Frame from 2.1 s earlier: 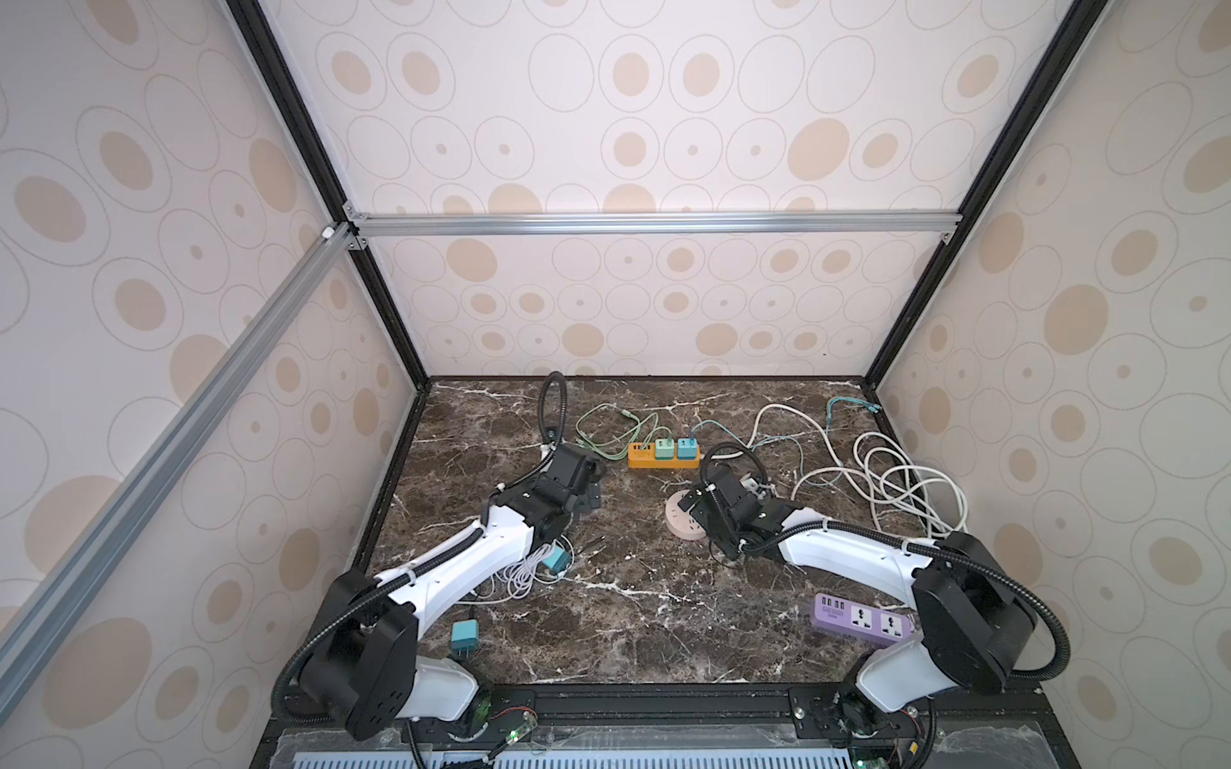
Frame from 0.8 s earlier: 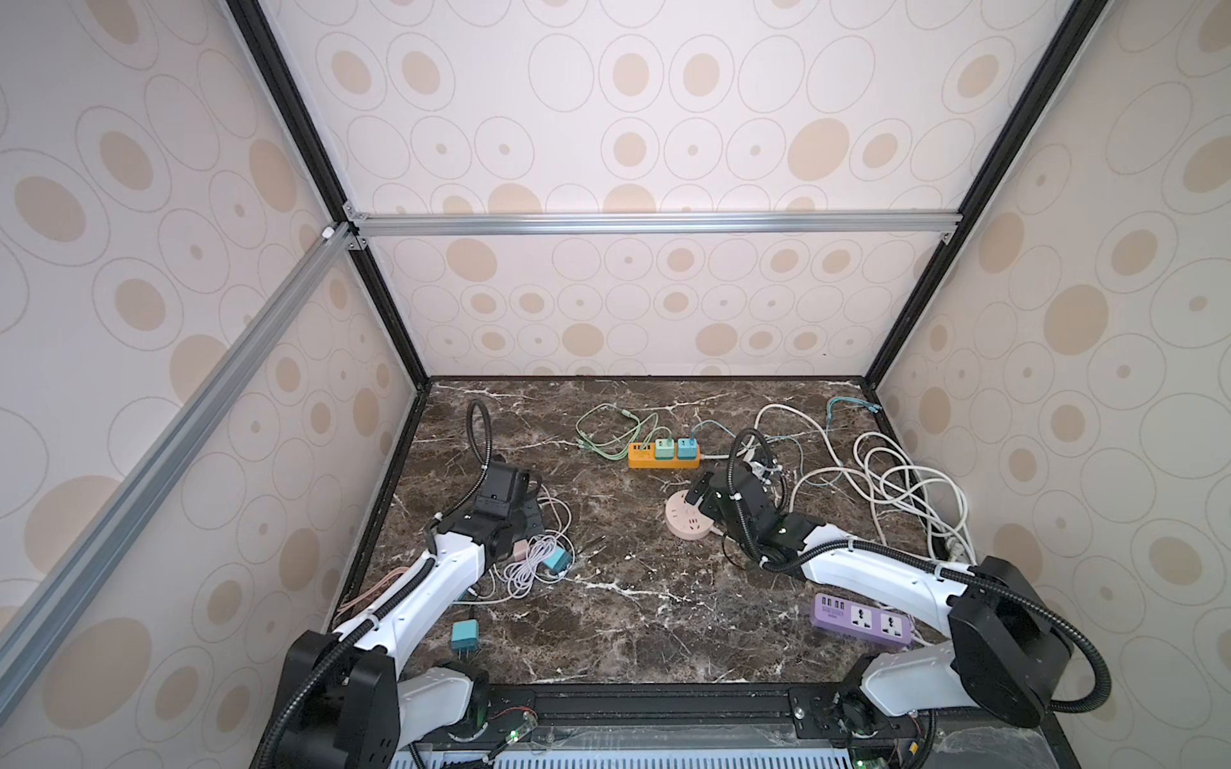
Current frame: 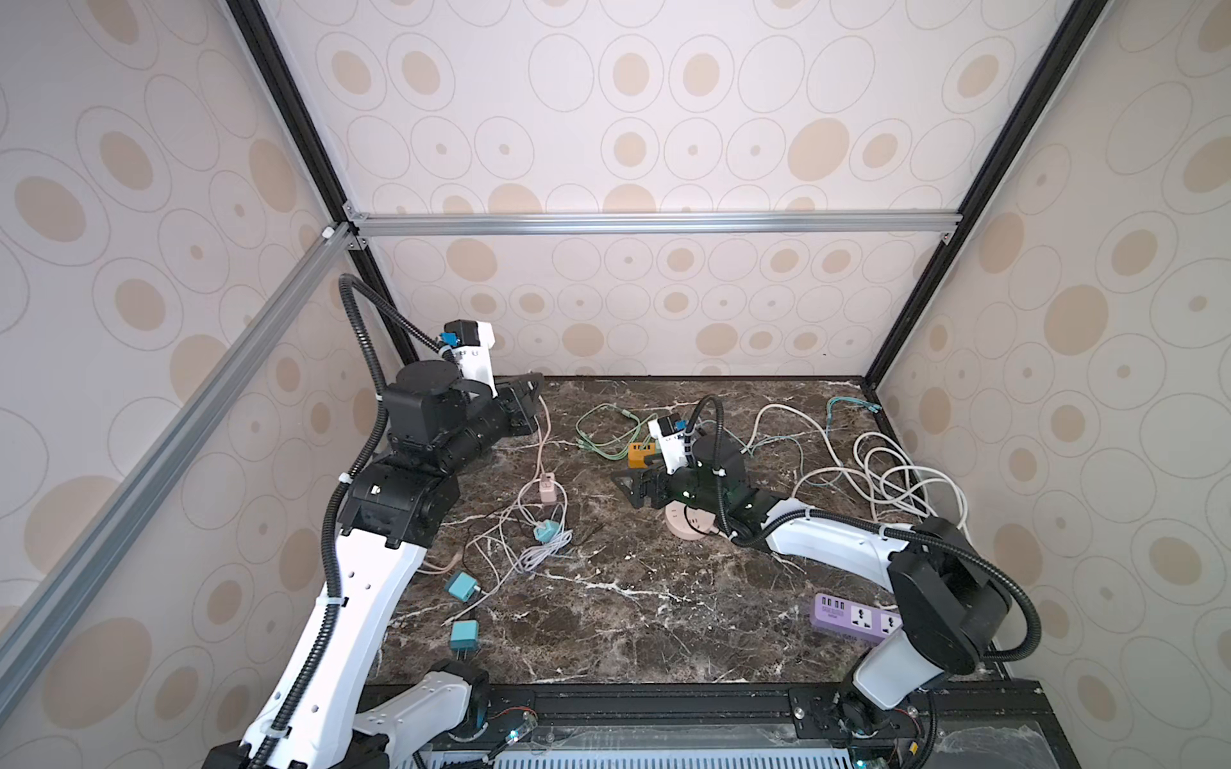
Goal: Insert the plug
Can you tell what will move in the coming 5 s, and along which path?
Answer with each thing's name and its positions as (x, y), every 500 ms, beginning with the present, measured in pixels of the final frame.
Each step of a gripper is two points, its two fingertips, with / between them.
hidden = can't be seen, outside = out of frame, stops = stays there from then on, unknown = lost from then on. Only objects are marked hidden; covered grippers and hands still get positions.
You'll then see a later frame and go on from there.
pink charger plug: (546, 490) (569, 473) (566, 481) (569, 480) (580, 484) (585, 475) (627, 465) (672, 462) stops
teal charger with white cable: (464, 586) (464, 586) (464, 586) (464, 586) (464, 586) (464, 586) (487, 575) (514, 561) (514, 561) (514, 561) hidden
robot's left gripper: (539, 378)/(540, 377) (555, 386)/(556, 386) (558, 393)/(559, 393) (561, 400)/(562, 400) (566, 401)/(567, 401) (571, 385)/(572, 385) (642, 323)/(643, 323) (578, 426)/(599, 426) (594, 467)/(626, 477) (591, 481)/(628, 489) (595, 521)/(636, 533)
robot's right gripper: (611, 476)/(643, 460) (579, 513)/(594, 490) (548, 515)/(568, 487) (554, 506)/(573, 474) (557, 501)/(571, 470) (573, 495)/(582, 478) (636, 424)/(649, 405) (671, 479)/(681, 458) (686, 485)/(693, 462) stops

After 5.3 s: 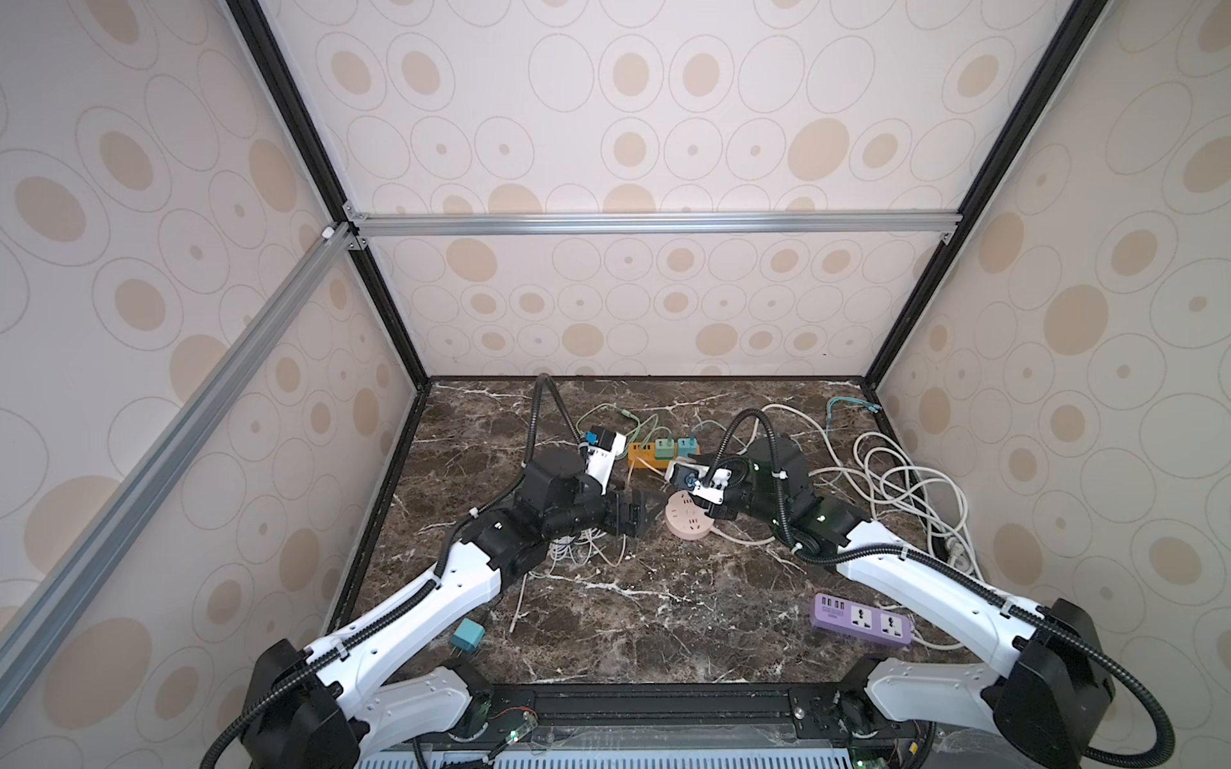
pink charger plug: (673, 471) (670, 478) (662, 481) (658, 479) (651, 481) (641, 455) (605, 332) (604, 314) (601, 327) (588, 337) (542, 342)
robot's left gripper: (626, 485)/(665, 499) (646, 464)/(678, 476) (653, 465)/(678, 475) (665, 470)/(678, 476) (663, 483)/(674, 489) (647, 468)/(655, 471) (604, 348)/(614, 350) (598, 325)/(609, 327) (598, 341)/(609, 343) (587, 345)/(599, 347) (547, 353)/(561, 353)
robot's right gripper: (683, 480)/(690, 457) (676, 484)/(682, 461) (678, 485)/(684, 462) (674, 488)/(679, 464) (666, 490)/(671, 467) (672, 492)/(686, 450) (621, 523)/(647, 488) (622, 536)/(641, 507) (594, 524)/(607, 502) (593, 503)/(597, 498) (624, 474)/(625, 472)

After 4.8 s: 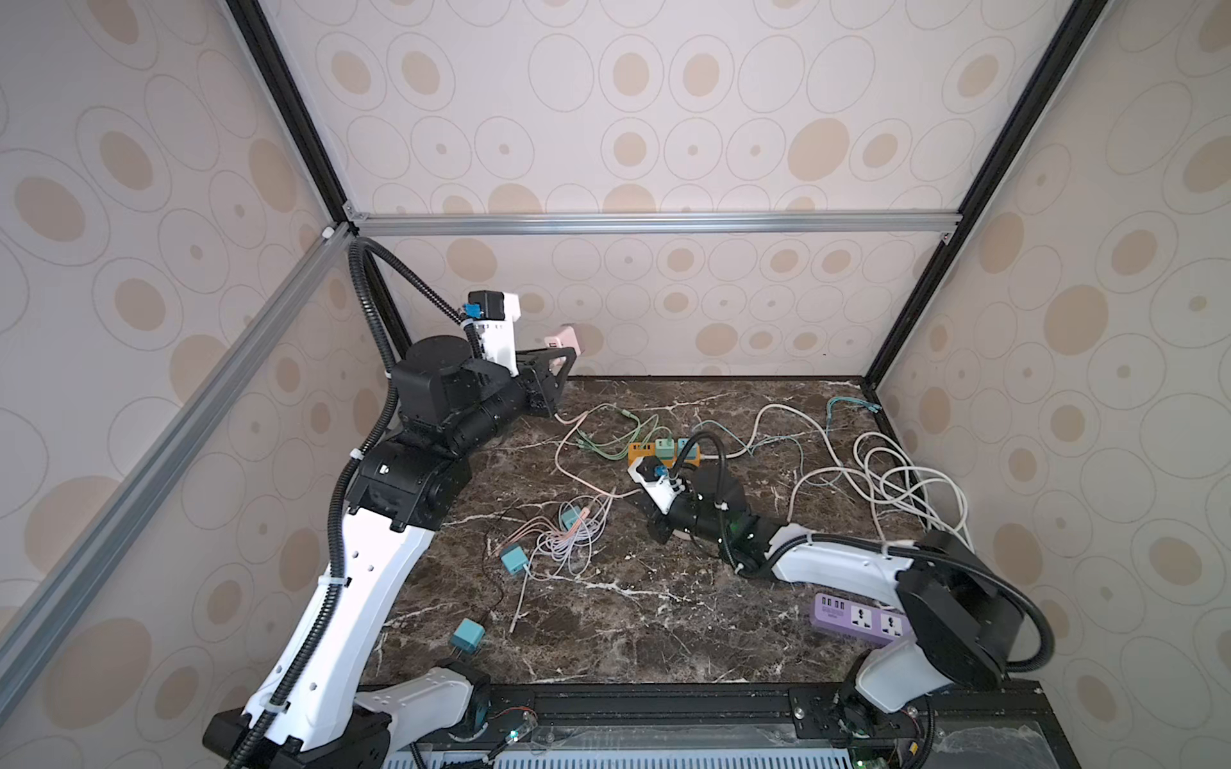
pink charger plug: (564, 342) (499, 340) (514, 342) (497, 302) hidden hidden hidden hidden hidden hidden hidden
robot's left gripper: (557, 352)/(570, 352) (490, 353)/(506, 351) (511, 353)/(527, 354) (522, 327)/(537, 326) (468, 297)/(484, 294) (513, 372)/(526, 373) (609, 433)/(618, 440) (664, 469)/(670, 478) (685, 475)/(689, 485) (687, 480)/(689, 490) (682, 487)/(684, 497)
robot's right gripper: (624, 495)/(625, 494) (604, 443)/(605, 441) (678, 388)/(680, 386) (607, 361)/(608, 359) (539, 390)/(551, 376) (619, 472)/(648, 437) (729, 466)/(779, 454) (756, 473)/(809, 471) (764, 482)/(813, 488) (750, 498)/(791, 513) (749, 499)/(787, 516)

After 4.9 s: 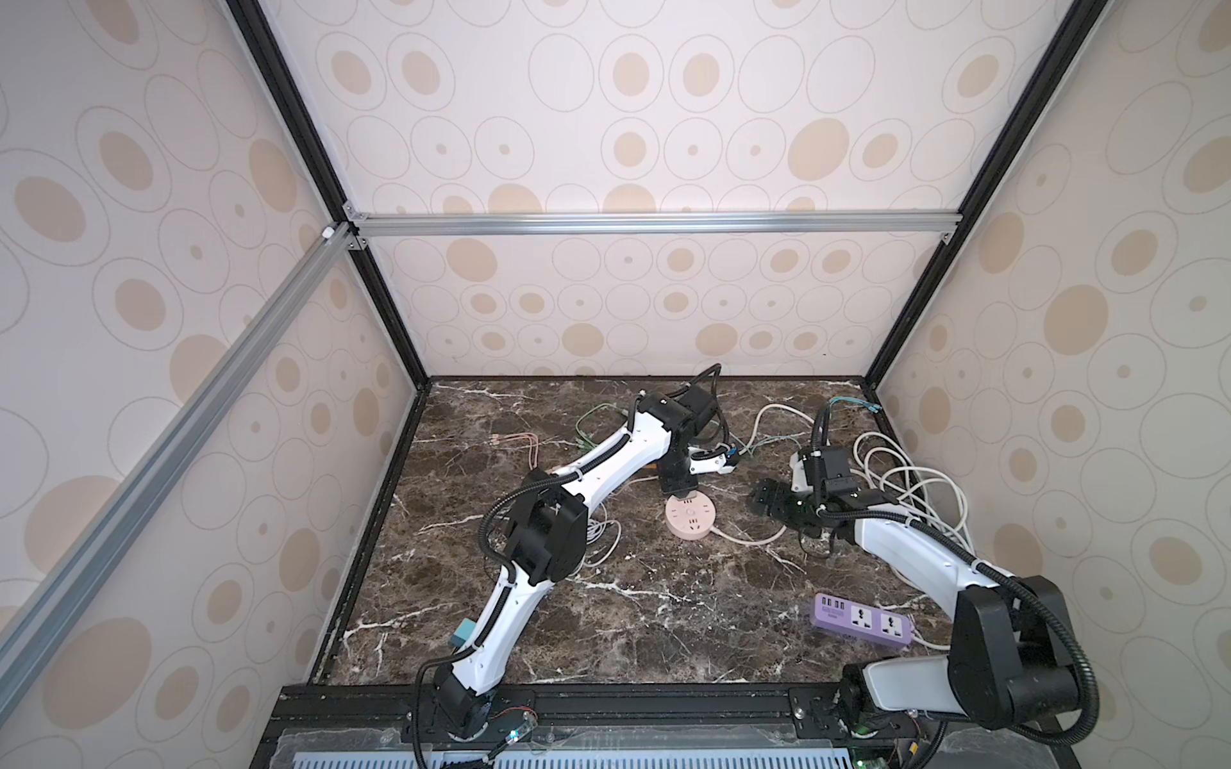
robot's right gripper: (749, 500)/(787, 516) (751, 500)/(790, 517) (737, 505)/(771, 524) (728, 501)/(734, 507) (703, 488)/(704, 489) (697, 485)/(698, 486) (699, 488)/(700, 488) (706, 502)/(707, 502) (689, 509)/(690, 509) stops

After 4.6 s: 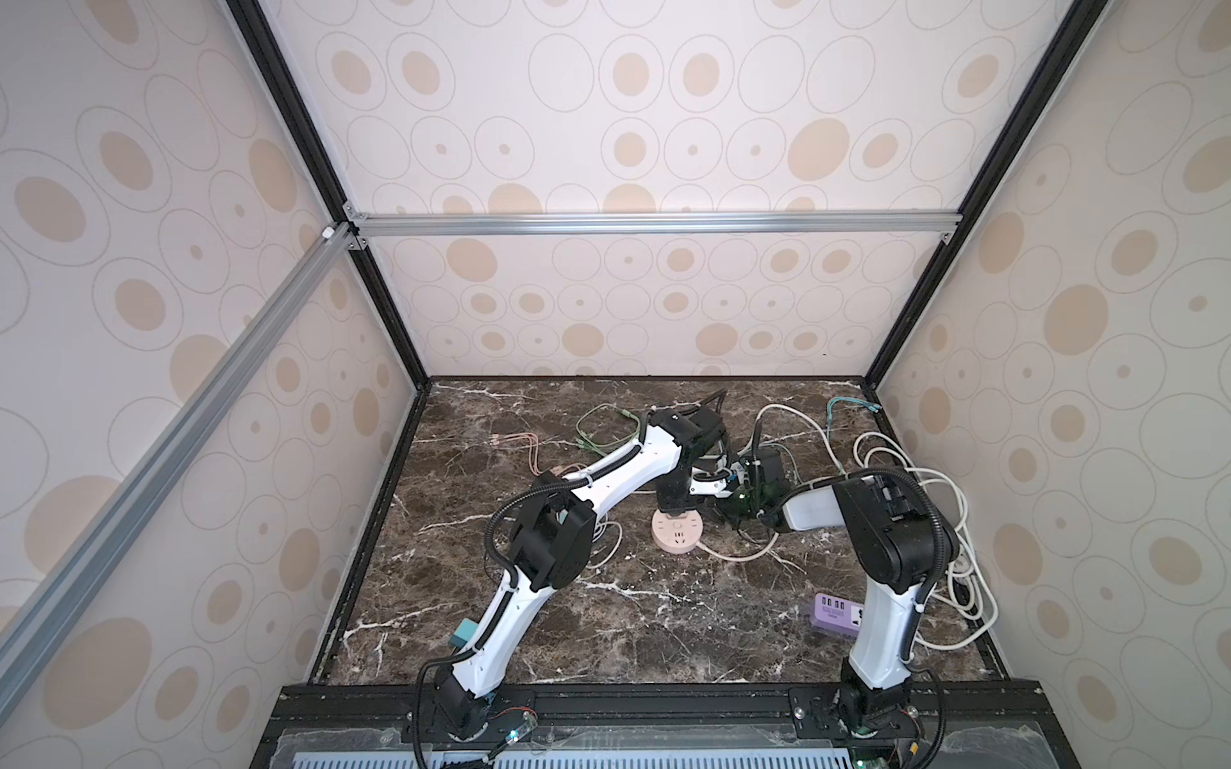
teal charger with white cable: hidden hidden (523, 550) (523, 550) (523, 550) hidden hidden hidden hidden hidden (539, 478)
robot's left gripper: (676, 506)/(678, 516) (677, 492)/(680, 508) (678, 438)/(691, 485) (599, 443)/(641, 474) (507, 507)/(554, 497) (502, 557)/(536, 547) (510, 551)/(536, 545) (512, 548)/(532, 544) (498, 506)/(518, 499) (521, 475)/(526, 459) (538, 481)/(534, 463)
robot's right gripper: (686, 506)/(686, 507) (686, 501)/(695, 508) (706, 503)/(735, 511) (683, 523)/(720, 515) (653, 521)/(690, 502) (655, 517)/(692, 499) (656, 515)/(694, 497) (656, 515)/(694, 497) (655, 504)/(693, 486) (608, 506)/(633, 479) (558, 509)/(568, 489)

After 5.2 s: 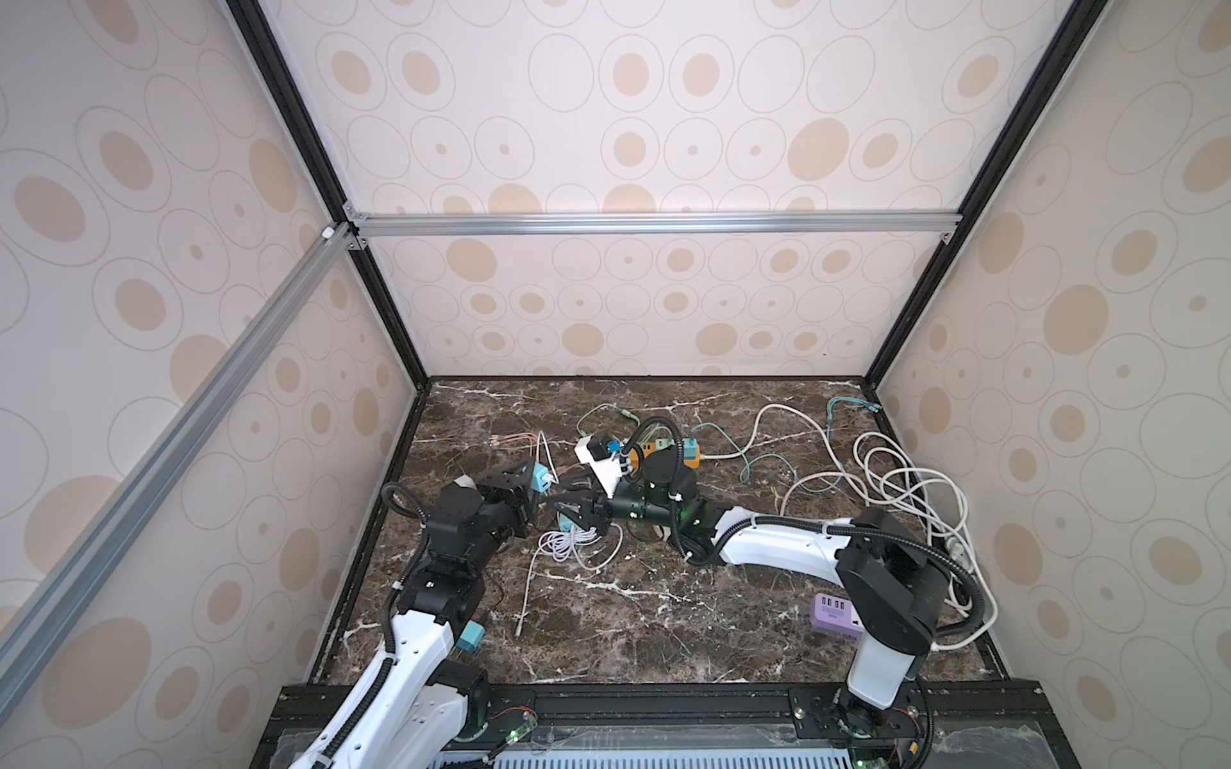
teal charger with white cable: (541, 477) (544, 471) (569, 458) (615, 438) (614, 438) (619, 444) (637, 462) (667, 496) (690, 522) stops
robot's left gripper: (539, 479)/(535, 461) (539, 476)/(533, 458) (522, 489)/(527, 450) (526, 511)/(564, 495) (542, 522)/(570, 515) (554, 509)/(571, 505) (545, 494)/(546, 494) (517, 453)/(517, 453) (551, 383)/(552, 383) (519, 390)/(521, 390) (521, 400)/(523, 399)
robot's right gripper: (546, 501)/(556, 483) (532, 482)/(540, 469) (560, 469)/(568, 461) (615, 441)/(623, 435) (614, 444)/(622, 438) (616, 449)/(625, 444) (639, 455)/(648, 449) (689, 498)/(695, 487) (699, 528)/(699, 515) (696, 521)/(693, 509) (692, 525)/(688, 514)

